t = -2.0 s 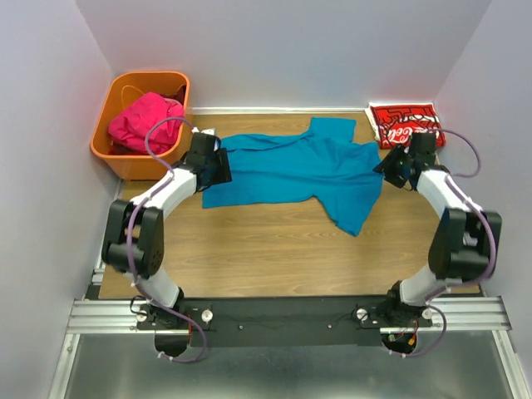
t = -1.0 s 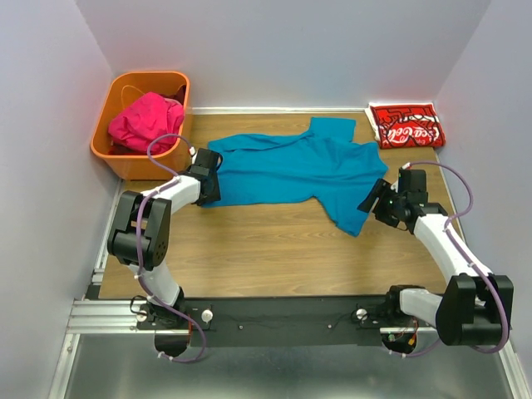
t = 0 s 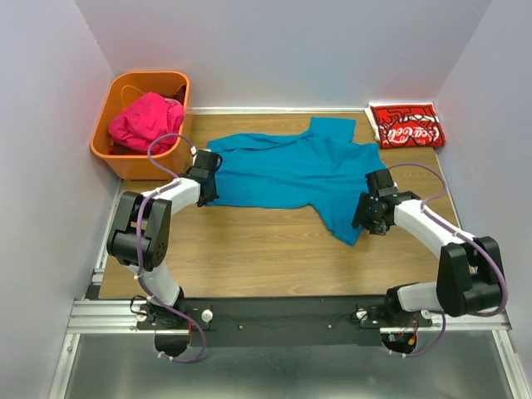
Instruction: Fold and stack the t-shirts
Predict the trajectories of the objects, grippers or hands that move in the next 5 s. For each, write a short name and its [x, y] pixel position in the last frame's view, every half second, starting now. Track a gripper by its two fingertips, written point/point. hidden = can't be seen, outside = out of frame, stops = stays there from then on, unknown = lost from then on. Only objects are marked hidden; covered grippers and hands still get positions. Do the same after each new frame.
robot's left gripper: [206, 197]/[206, 197] [206, 197]/[206, 197] [206, 198]/[206, 198] [206, 198]/[206, 198] [206, 198]/[206, 198] [206, 199]/[206, 199] [189, 197]/[201, 195] [190, 202]/[202, 200] [192, 206]/[204, 203] stops
robot's right gripper: [354, 226]/[369, 231] [351, 229]/[363, 233] [352, 224]/[363, 227] [353, 223]/[360, 226] [358, 222]/[368, 226] [358, 223]/[358, 223] [358, 221]/[358, 221] [357, 223]/[357, 223] [357, 227]/[357, 227] stops

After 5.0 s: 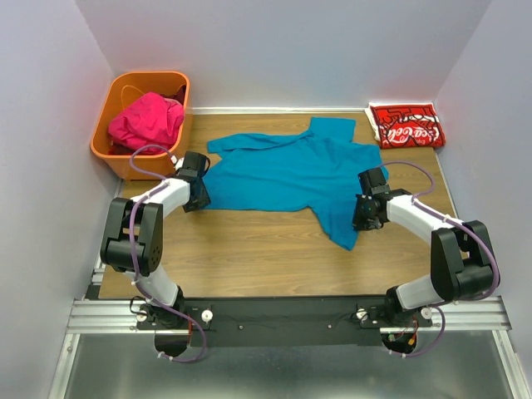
teal t-shirt: [304, 175] [304, 175] [303, 171] [280, 131] [286, 157] [295, 187] [299, 221] [298, 218] [296, 218] [296, 223] [296, 225]
robot's left gripper: [194, 208]/[203, 205] [199, 204]/[199, 204] [197, 185]/[197, 185] [171, 87]/[171, 87] [101, 72]/[101, 72] [153, 80]/[153, 80] [212, 151]/[212, 151] [214, 147]/[214, 147] [206, 139]/[206, 139] [203, 150]/[203, 150] [203, 156]/[203, 156]
robot's right gripper: [356, 228]/[356, 228] [356, 228]/[356, 228] [362, 212]/[362, 212] [400, 118]/[400, 118] [501, 91]/[501, 91] [458, 86]/[458, 86] [368, 152]/[368, 152] [367, 157]/[367, 157] [374, 157]/[374, 157] [374, 172]/[374, 172] [371, 185]/[371, 185]

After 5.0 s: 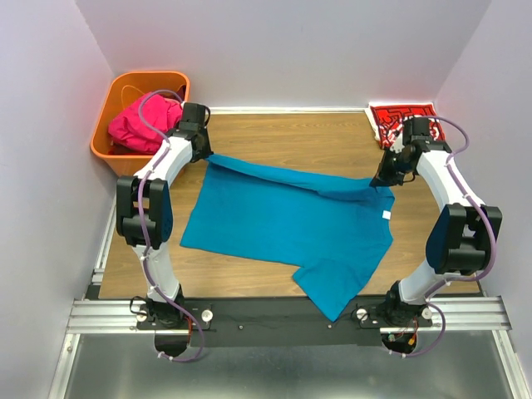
robot's left gripper: [203, 156]/[203, 156] [204, 176]/[204, 176] [204, 178]/[204, 178] [205, 166]/[222, 164] [247, 182]/[264, 184] [244, 186]/[261, 188] [242, 190]/[259, 193] [245, 189]/[262, 193] [260, 190]/[276, 194] [287, 195]/[302, 200] [286, 195]/[301, 199]
robot's right gripper: [371, 185]/[371, 185] [373, 196]/[373, 196] [373, 200]/[373, 200] [374, 198]/[378, 200] [359, 201]/[372, 206] [354, 218]/[370, 224] [357, 220]/[365, 224] [361, 221]/[361, 221] [355, 191]/[355, 191] [353, 177]/[356, 178] [350, 172]/[362, 178]

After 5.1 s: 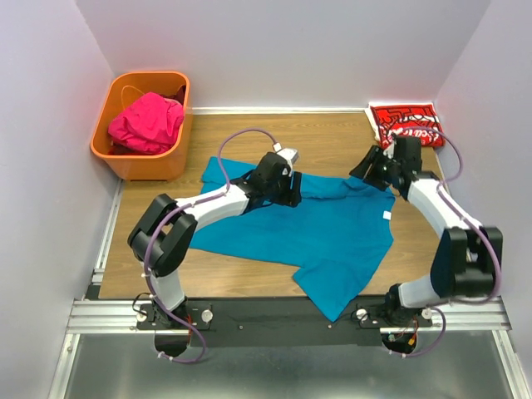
robot's left gripper: [285, 194]/[299, 198] [252, 188]/[268, 191] [232, 183]/[250, 186] [233, 186]/[250, 189] [235, 188]/[252, 191] [238, 190]/[255, 194] stops
robot's right gripper: [351, 173]/[363, 180] [343, 186]/[351, 192] [341, 185]/[347, 192] [341, 184]/[344, 189] [339, 181]/[342, 185] [340, 188]/[343, 191] [337, 197]/[344, 205] [334, 193]/[340, 199] [338, 188]/[344, 193] [334, 191]/[341, 196] [335, 187]/[341, 191]

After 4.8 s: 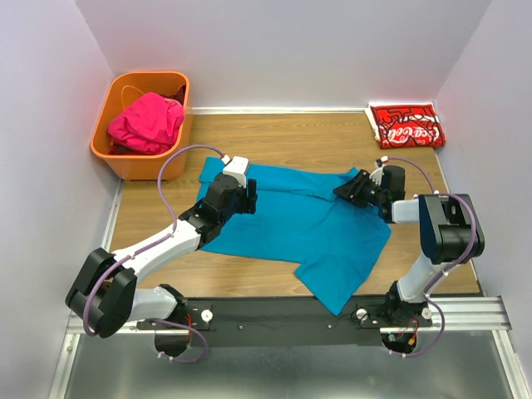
robot's left gripper: [240, 191]/[256, 195] [240, 191]/[256, 195] [240, 191]/[256, 195] [240, 191]/[256, 195] [241, 191]/[258, 195] [245, 190]/[261, 195] [246, 191]/[262, 196] [251, 193]/[266, 198] stops
robot's right gripper: [334, 190]/[340, 195] [335, 188]/[341, 192] [334, 188]/[339, 193] [336, 191]/[336, 192] [340, 197]/[340, 197] [328, 212]/[328, 212] [324, 196]/[324, 196] [320, 199]/[328, 205] [358, 189]/[363, 192] [356, 193]/[361, 196] [357, 195]/[357, 195]

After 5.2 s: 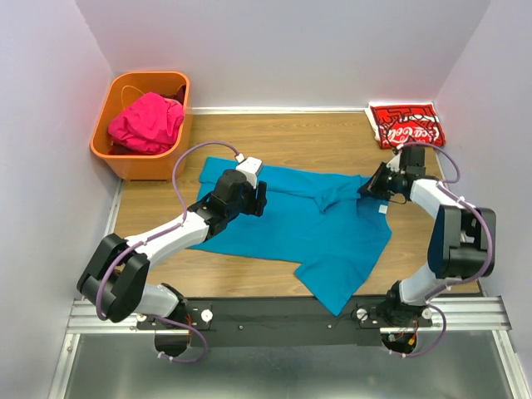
robot's left gripper: [251, 195]/[266, 201] [251, 196]/[266, 202] [239, 178]/[255, 181] [231, 171]/[246, 171] [227, 170]/[242, 169] [223, 169]/[237, 167] [223, 169]/[237, 166] [220, 166]/[236, 163] [220, 185]/[237, 185] stops
robot's right gripper: [359, 191]/[359, 191] [356, 206]/[358, 208] [381, 181]/[387, 187] [382, 187]/[384, 189] [375, 189]/[375, 190] [380, 178]/[380, 178] [384, 172]/[386, 177] [366, 170]/[370, 174] [358, 187]/[362, 191] [359, 190]/[360, 191] [361, 187]/[361, 187]

